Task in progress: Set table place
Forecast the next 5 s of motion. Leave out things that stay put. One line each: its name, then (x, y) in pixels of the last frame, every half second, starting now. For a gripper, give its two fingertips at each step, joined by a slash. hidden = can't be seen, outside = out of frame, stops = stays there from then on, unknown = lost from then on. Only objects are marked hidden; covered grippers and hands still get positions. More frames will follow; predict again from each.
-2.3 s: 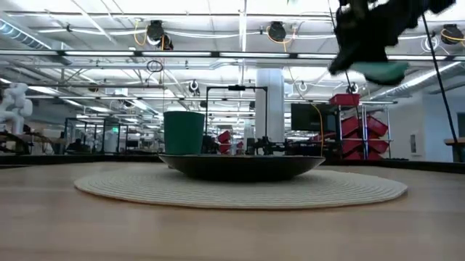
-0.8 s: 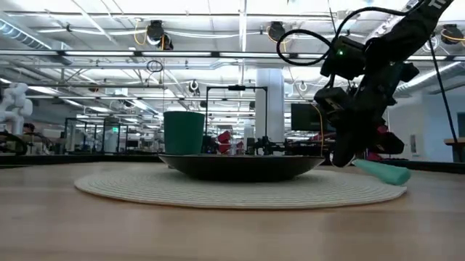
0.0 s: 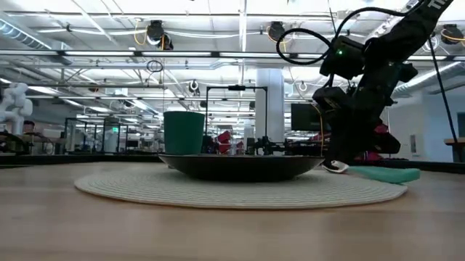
left gripper: outside outside outside (50, 60)/(55, 61) (0, 102)/(16, 99) outside outside outside (36, 140)/(41, 140) (85, 104)/(90, 104) (50, 127)/(59, 128)
right gripper: (325, 161)/(343, 164) (336, 142)/(353, 143) (324, 96)/(336, 98) (306, 43)/(312, 47) (298, 22)/(302, 26) (301, 11)/(304, 15) (300, 12)/(304, 16) stops

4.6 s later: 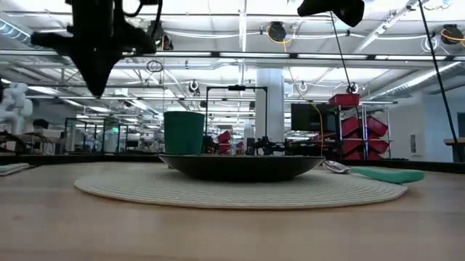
knife with green and white patterned handle: (10, 169) (10, 169) (10, 169) (13, 169) (37, 155) (95, 92) (142, 38) (195, 25) (234, 13) (243, 4) (241, 12)
left gripper: (95, 97)/(100, 97) (39, 135)/(49, 136) (15, 153)/(36, 156) (14, 161)/(37, 163) (36, 156)/(49, 159) (93, 95)/(102, 101) (143, 39)/(153, 45) (196, 26)/(205, 25) (230, 15)/(238, 10) (239, 0)/(246, 0) (241, 3)/(248, 1)
right gripper: (297, 12)/(302, 17) (299, 15)/(304, 20) (302, 15)/(306, 20) (303, 19)/(307, 24) (300, 18)/(305, 22) (295, 16)/(299, 21) (292, 18)/(296, 22) (287, 11)/(293, 14) (280, 0)/(287, 0) outside (241, 0)/(255, 1)

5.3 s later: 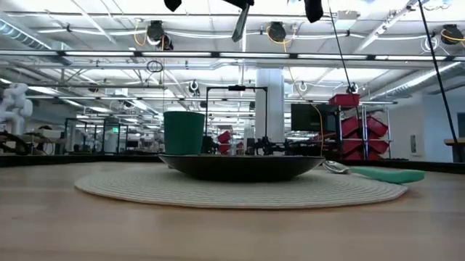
knife with green and white patterned handle: (243, 16) (248, 22) (255, 28) (292, 47) (343, 101) (351, 125) (359, 150) (329, 174) (320, 176) stops
left gripper: (244, 9)/(251, 4) (248, 18)/(252, 12) (249, 26)/(250, 20) (244, 17)/(247, 14) outside outside outside outside outside (142, 7)/(146, 5) (133, 31)/(137, 29)
right gripper: (243, 0)/(254, 5) (251, 4)/(260, 9) (259, 6)/(267, 11) (283, 15)/(288, 17) (306, 48)/(312, 51) (309, 82)/(315, 87) (311, 115)/(319, 122) (307, 126)/(321, 130) (329, 102)/(339, 107) (340, 83)/(345, 87) (339, 101)/(349, 103)

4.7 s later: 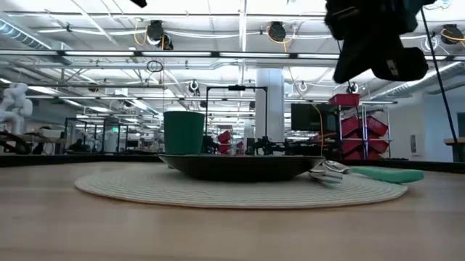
knife with green and white patterned handle: (318, 175) (318, 175) (318, 175) (317, 175) (323, 175) (346, 145) (333, 46) hidden hidden hidden hidden
round woven placemat: (240, 186) (240, 186) (240, 186) (240, 186) (238, 186) (230, 186) stops
black plate: (242, 167) (242, 167) (242, 167) (242, 167) (240, 167) (232, 166) stops
left gripper: (142, 7)/(146, 5) (126, 47)/(131, 44) (134, 42)/(139, 39) (135, 42)/(140, 39) (136, 43)/(141, 39) (134, 48)/(139, 44) (142, 44)/(147, 39) outside outside outside outside
right gripper: (334, 80)/(340, 83) (343, 115)/(355, 116) (317, 157)/(341, 160) (309, 172)/(337, 176) (318, 180)/(341, 183) (355, 142)/(363, 144) (343, 36)/(360, 35) outside outside outside outside

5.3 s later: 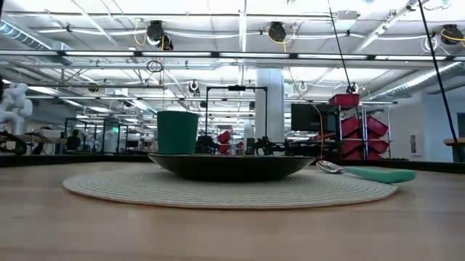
knife with green and white patterned handle: hidden hidden hidden hidden (212, 115) (253, 148) (271, 153) (275, 152) stops
right gripper: outside outside outside outside outside outside (347, 17)/(355, 18) (323, 40)/(341, 35) (284, 88)/(313, 86) (248, 127)/(282, 135) (241, 157)/(282, 159)

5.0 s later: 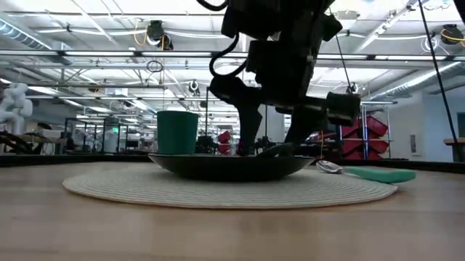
knife with green and white patterned handle: (275, 152) (243, 159) (232, 67) (321, 31) hidden hidden hidden hidden hidden hidden hidden
right gripper: (241, 157)/(282, 159) (254, 164)/(262, 164) (257, 91)/(266, 95) (327, 36)/(340, 44) outside outside outside outside outside outside outside

